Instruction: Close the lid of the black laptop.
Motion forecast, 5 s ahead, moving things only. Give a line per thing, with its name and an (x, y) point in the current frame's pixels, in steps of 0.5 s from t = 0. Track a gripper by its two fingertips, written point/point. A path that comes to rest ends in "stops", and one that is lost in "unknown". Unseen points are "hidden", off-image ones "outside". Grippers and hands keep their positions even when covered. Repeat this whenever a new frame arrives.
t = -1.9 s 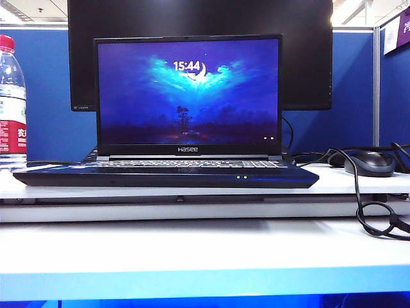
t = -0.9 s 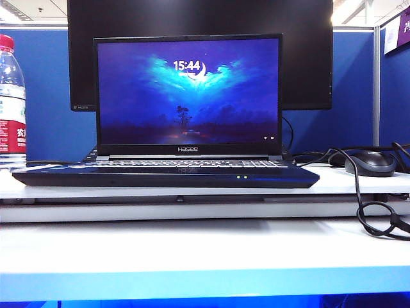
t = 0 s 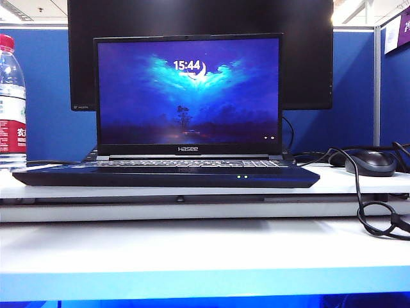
black laptop: (182, 116) (182, 116) (182, 116) (182, 116) (182, 116) (182, 115) (179, 110) (175, 108) (174, 110) (174, 112) (174, 115)
robot's left gripper: outside (157, 113)/(158, 111) (149, 178)/(151, 177) (160, 185)/(162, 184) (160, 184)/(162, 184) (161, 184)/(163, 183) (161, 184)/(163, 183) (162, 183)/(164, 183) (163, 183)/(165, 182) (211, 138)/(212, 135) outside
robot's right gripper: outside outside (306, 11)/(306, 11) (299, 27)/(299, 27) (286, 45)/(286, 45) (280, 53)/(280, 53) (262, 46)/(262, 46) (244, 50)/(244, 50) (230, 76)/(230, 76) (229, 78)/(229, 78) (224, 79)/(224, 79)

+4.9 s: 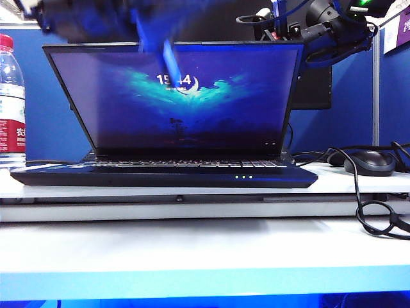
black laptop: (174, 114) (173, 120) (171, 129) (170, 139) (166, 163) (165, 172) stops
robot's left gripper: outside outside (123, 46)/(123, 46) (119, 101)/(119, 101) (116, 122)/(116, 122) (105, 136)/(106, 136) outside outside outside outside outside
robot's right gripper: (225, 78)/(225, 78) (224, 87)/(224, 87) (224, 101)/(224, 101) (232, 113)/(232, 113) (233, 131)/(233, 131) (250, 144)/(250, 144) outside outside outside outside outside

